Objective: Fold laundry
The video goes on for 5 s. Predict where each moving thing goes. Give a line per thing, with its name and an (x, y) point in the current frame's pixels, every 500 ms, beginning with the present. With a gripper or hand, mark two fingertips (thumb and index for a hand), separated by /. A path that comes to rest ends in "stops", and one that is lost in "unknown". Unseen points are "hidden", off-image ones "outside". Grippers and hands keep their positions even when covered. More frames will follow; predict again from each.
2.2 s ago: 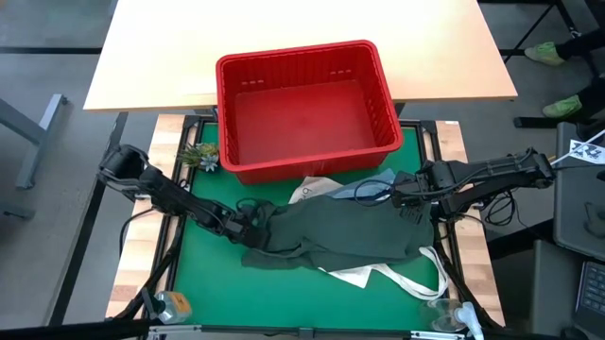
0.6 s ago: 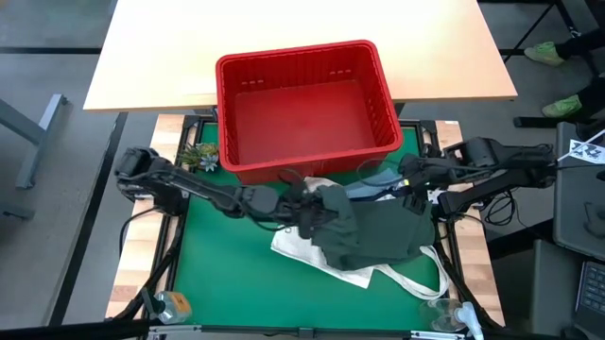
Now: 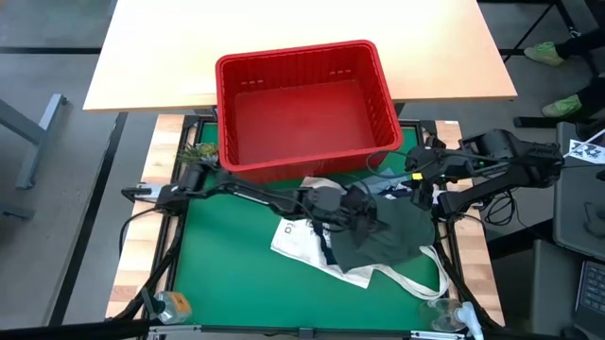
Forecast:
robot's left gripper: (386, 226)/(386, 227) (391, 227)/(392, 228) (391, 224)/(393, 232) (392, 218)/(393, 231) (380, 213)/(380, 226) (351, 213)/(353, 226) (341, 214)/(343, 226) stops
robot's right gripper: (401, 183)/(405, 171) (402, 183)/(405, 171) (401, 184)/(405, 171) (404, 198)/(406, 186) (404, 219)/(403, 206) (399, 226)/(400, 213) (421, 222)/(424, 210) (416, 221)/(419, 209) (382, 224)/(384, 211) (406, 226)/(409, 214) (416, 224)/(420, 212)

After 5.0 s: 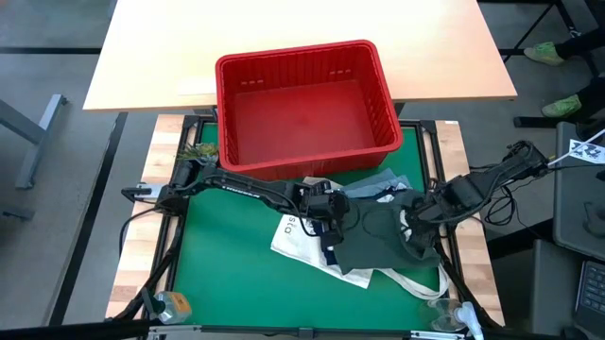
robot's left gripper: (342, 210)/(344, 222) (343, 205)/(346, 218) (343, 210)/(345, 223) (343, 213)/(346, 226) (342, 215)/(345, 227) (340, 212)/(342, 224) (332, 211)/(335, 223) (323, 211)/(325, 223) (321, 211)/(323, 223) (323, 206)/(324, 218) (336, 205)/(337, 214)
robot's right gripper: (416, 224)/(420, 212) (399, 216)/(406, 206) (395, 220)/(404, 211) (394, 221)/(404, 213) (396, 219)/(405, 211) (403, 212)/(404, 212) (406, 215)/(406, 214) (411, 211)/(411, 211) (424, 215)/(425, 214) (428, 220)/(429, 219) (429, 227)/(432, 218)

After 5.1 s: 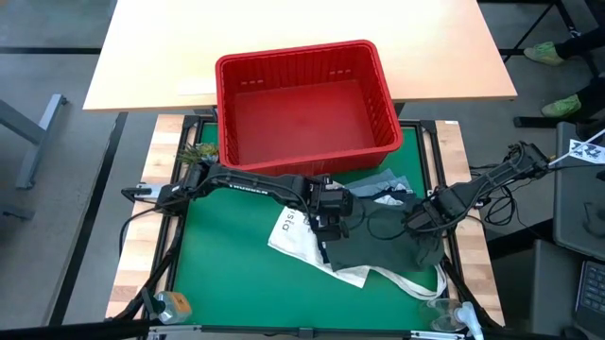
dark green garment: (382, 233) (381, 233) (374, 231) (367, 230) (353, 232) (340, 235) (334, 236) (335, 236) (337, 236) stops
white tote bag: (342, 231) (342, 231) (338, 231) (335, 230) (323, 232) (311, 234) stops
light blue garment: (371, 207) (371, 207) (366, 206) (362, 206) (351, 207) (339, 209) stops
navy and white garment: (366, 225) (366, 225) (362, 224) (357, 223) (346, 224) (334, 226) stops
robot's left gripper: (337, 205)/(338, 214) (348, 217)/(349, 224) (361, 227)/(362, 235) (334, 224)/(336, 231) (308, 225)/(308, 232) (313, 227)/(314, 234) (314, 222)/(315, 230) (313, 242)/(314, 250) (301, 247)/(302, 254) stops
robot's right gripper: (430, 229)/(433, 220) (428, 229)/(431, 220) (427, 212)/(429, 203) (400, 207)/(402, 197) (369, 225)/(370, 214) (360, 238)/(359, 227) (340, 244)/(338, 233) (343, 255)/(340, 245) (381, 254)/(379, 244) (401, 250)/(399, 240) (400, 247)/(398, 236)

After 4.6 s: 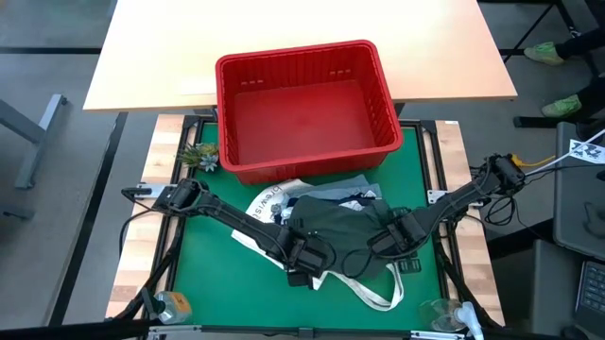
robot's left gripper: (302, 248)/(303, 255) (304, 243)/(305, 250) (312, 206)/(314, 213) (300, 210)/(302, 216) (300, 209)/(302, 216) (314, 208)/(316, 215) (317, 210)/(318, 217) (312, 208)/(313, 215) (300, 205)/(302, 211) (300, 204)/(302, 211) (296, 212)/(297, 220)
robot's right gripper: (402, 250)/(400, 240) (393, 241)/(391, 230) (370, 209)/(371, 198) (385, 215)/(385, 205) (395, 213)/(395, 203) (379, 209)/(380, 199) (372, 215)/(371, 204) (375, 213)/(375, 206) (390, 215)/(390, 214) (392, 212)/(392, 210) (398, 207)/(398, 206)

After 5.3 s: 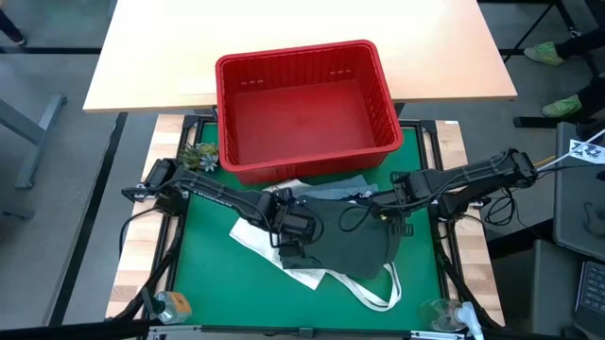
robot's left gripper: (297, 219)/(298, 226) (301, 229)/(302, 237) (304, 241)/(305, 249) (307, 254)/(308, 263) (311, 269)/(311, 278) (301, 263)/(301, 271) (288, 257)/(288, 265) (288, 269)/(288, 277) (275, 245)/(276, 253) (270, 243)/(272, 248) (271, 232)/(274, 237)
robot's right gripper: (394, 208)/(394, 206) (392, 216)/(392, 205) (394, 221)/(395, 209) (385, 237)/(384, 225) (381, 280)/(376, 267) (373, 283)/(369, 271) (375, 266)/(374, 254) (380, 274)/(377, 262) (396, 247)/(394, 234) (404, 225)/(405, 215) (401, 221)/(404, 212)

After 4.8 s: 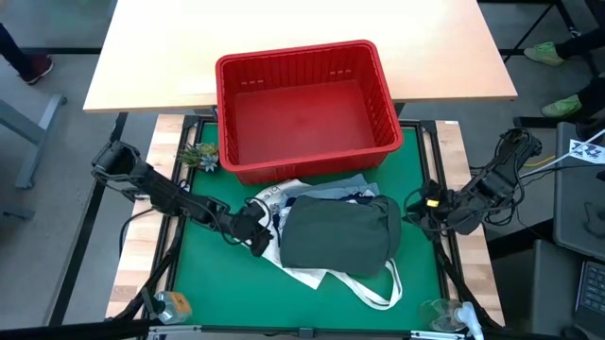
dark green garment: (340, 234) (340, 234) (340, 234) (341, 235) (341, 235) (341, 235) (344, 235) (348, 232) (351, 226) stops
white tote bag: (304, 235) (304, 235) (304, 235) (306, 236) (308, 237) (308, 237) (313, 237) (317, 234) (320, 229) stops
light blue garment: (333, 210) (333, 210) (333, 210) (333, 210) (333, 210) (333, 210) (334, 209) (337, 206) (340, 201) stops
navy and white garment: (328, 227) (328, 227) (328, 227) (329, 227) (330, 228) (330, 228) (333, 227) (337, 223) (340, 218) stops
passer-by's hand: outside outside outside (102, 7)/(112, 14) (92, 49)/(101, 51) (76, 120)/(84, 113) (14, 195)/(26, 189) outside outside outside outside
robot's left gripper: (271, 234)/(274, 238) (272, 229)/(276, 235) (277, 234)/(283, 238) (278, 246)/(285, 249) (282, 244)/(288, 246) (280, 250)/(286, 251) (287, 255)/(294, 257) (291, 248)/(298, 249) (294, 237)/(301, 237) stops
robot's right gripper: (402, 219)/(405, 211) (401, 222)/(404, 213) (401, 222)/(404, 214) (401, 222)/(404, 214) (401, 222)/(404, 214) (401, 223)/(403, 214) (400, 223)/(403, 214) (400, 222)/(403, 214) (410, 209)/(417, 204) (412, 210)/(419, 206) (405, 215)/(412, 212)

